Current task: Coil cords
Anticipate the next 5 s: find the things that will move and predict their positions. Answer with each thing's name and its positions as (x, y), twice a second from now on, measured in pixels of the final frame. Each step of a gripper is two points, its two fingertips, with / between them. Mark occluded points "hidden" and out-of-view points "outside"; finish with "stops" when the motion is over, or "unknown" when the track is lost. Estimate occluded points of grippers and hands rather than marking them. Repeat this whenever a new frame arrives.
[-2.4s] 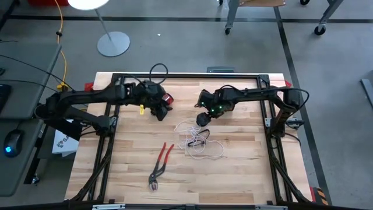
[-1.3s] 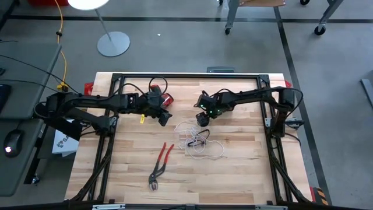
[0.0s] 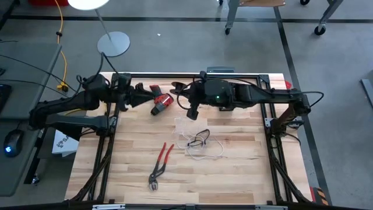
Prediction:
black spool: (180, 89) (179, 94) (179, 99) (178, 101) (177, 101) (165, 97) (156, 88) (158, 84) (161, 83) (161, 81) (152, 77)
robot's left gripper: (156, 96)/(153, 98) (160, 97)/(161, 105) (168, 102)/(169, 109) (174, 105)/(174, 111) (173, 106)/(173, 106) (160, 100)/(160, 100) (149, 90)/(149, 90) (153, 87)/(153, 87) (157, 87)/(157, 87) (156, 85)/(156, 85) (145, 79)/(145, 79)
robot's right gripper: (180, 92)/(180, 92) (182, 103)/(182, 103) (181, 105)/(181, 105) (179, 104)/(179, 104) (179, 105)/(179, 105) (187, 109)/(189, 100) (165, 111)/(167, 104) (160, 110)/(162, 103) (160, 109)/(162, 103) (161, 109)/(161, 108) (166, 115)/(166, 115)

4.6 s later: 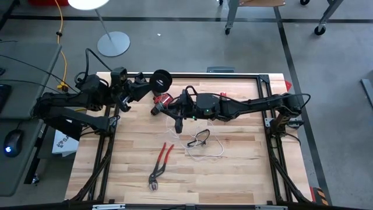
black spool: (161, 81) (149, 76) (156, 101) (166, 120) (167, 112) (168, 114) (172, 117) (178, 108) (178, 86) (185, 82) (177, 75)
robot's left gripper: (155, 84)/(155, 84) (145, 79)/(145, 79) (152, 101)/(152, 101) (161, 117)/(161, 117) (162, 108)/(162, 108) (163, 110)/(163, 110) (169, 116)/(169, 116) (172, 105)/(172, 105) (171, 86)/(171, 86) (178, 82)/(178, 82) (170, 76)/(170, 76)
robot's right gripper: (160, 110)/(161, 107) (168, 117)/(168, 117) (178, 114)/(178, 114) (178, 104)/(178, 104) (186, 111)/(186, 111) (194, 104)/(194, 104) (179, 99)/(179, 99) (175, 105)/(175, 105) (174, 106)/(174, 106) (178, 110)/(177, 110) (179, 101)/(181, 93)

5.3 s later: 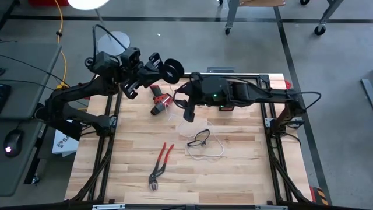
black spool: (173, 71) (172, 70) (168, 68) (169, 67) (169, 67) (169, 66) (168, 66) (170, 68) (171, 70) (171, 72) (171, 79)
robot's left gripper: (165, 74)/(165, 74) (165, 73)/(165, 73) (161, 72)/(161, 72) (161, 71)/(161, 71) (161, 69)/(161, 69) (160, 67)/(160, 67) (161, 69)/(161, 69) (163, 69)/(163, 69) (164, 72)/(164, 72) (165, 72)/(165, 72) (167, 79)/(167, 79)
robot's right gripper: (173, 100)/(175, 92) (169, 101)/(171, 93) (171, 97)/(172, 93) (169, 97)/(170, 93) (171, 93)/(171, 93) (174, 100)/(174, 100) (177, 102)/(177, 102) (177, 103)/(177, 103) (179, 108)/(179, 108) (179, 109)/(179, 109) (178, 118)/(178, 118)

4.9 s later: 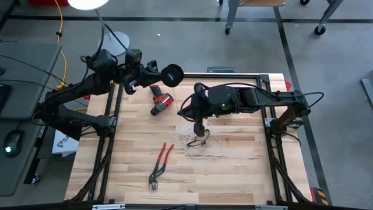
black spool: (172, 76) (168, 90) (169, 108) (174, 119) (176, 106) (177, 94) (171, 78) (158, 62) stops
white cord: (193, 134) (191, 137) (194, 136) (196, 134) (194, 133) (191, 133) (190, 131) (191, 127) stops
robot's left gripper: (166, 77)/(166, 77) (162, 89)/(162, 89) (159, 112)/(159, 112) (168, 115)/(168, 115) (174, 112)/(174, 112) (174, 97)/(174, 97) (167, 75)/(167, 75) (150, 65)/(150, 65) (149, 64)/(149, 64) (150, 65)/(150, 65) (152, 64)/(152, 64)
robot's right gripper: (178, 115)/(178, 115) (182, 121)/(182, 121) (186, 108)/(186, 108) (181, 100)/(181, 100) (175, 101)/(175, 101) (170, 102)/(170, 102) (169, 106)/(169, 100) (170, 102)/(171, 94) (169, 94)/(172, 86) (170, 95)/(173, 88) (169, 88)/(172, 81)

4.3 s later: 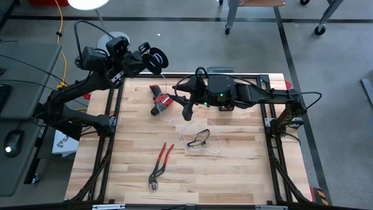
black spool: (156, 61) (156, 60) (157, 60) (158, 59) (159, 57) (158, 57) (156, 59) (157, 63) (162, 68) (164, 71) (164, 71)
robot's left gripper: (149, 64)/(149, 64) (151, 65)/(151, 65) (152, 62)/(152, 62) (152, 62)/(152, 62) (152, 61)/(152, 61) (154, 58)/(154, 58) (153, 60)/(153, 60) (150, 63)/(150, 63) (154, 70)/(154, 70) (159, 74)/(159, 74) (158, 74)/(158, 74)
robot's right gripper: (170, 95)/(173, 88) (169, 93)/(172, 85) (163, 89)/(166, 82) (165, 85)/(167, 81) (166, 86)/(166, 86) (168, 98)/(168, 98) (174, 107)/(174, 107) (169, 101)/(169, 101) (167, 92)/(170, 84) (164, 96)/(167, 88) (164, 95)/(166, 89)

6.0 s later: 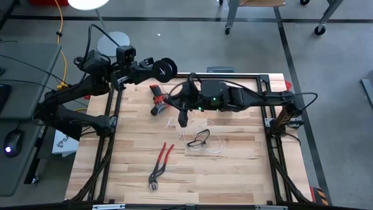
black spool: (165, 70) (163, 75) (161, 106) (171, 116) (179, 103) (170, 76) (165, 65) stops
robot's left gripper: (157, 71)/(157, 71) (156, 75)/(156, 75) (157, 103)/(157, 103) (165, 116)/(165, 116) (174, 99)/(174, 99) (166, 72)/(166, 72) (154, 67)/(154, 67) (157, 67)/(157, 67) stops
robot's right gripper: (164, 101)/(164, 100) (173, 115)/(173, 115) (181, 110)/(181, 110) (178, 100)/(178, 100) (175, 95)/(176, 92) (171, 96)/(172, 91) (170, 92)/(171, 87) (169, 90)/(171, 85) (171, 89)/(174, 83) (169, 91)/(171, 85) (168, 89)/(169, 86)

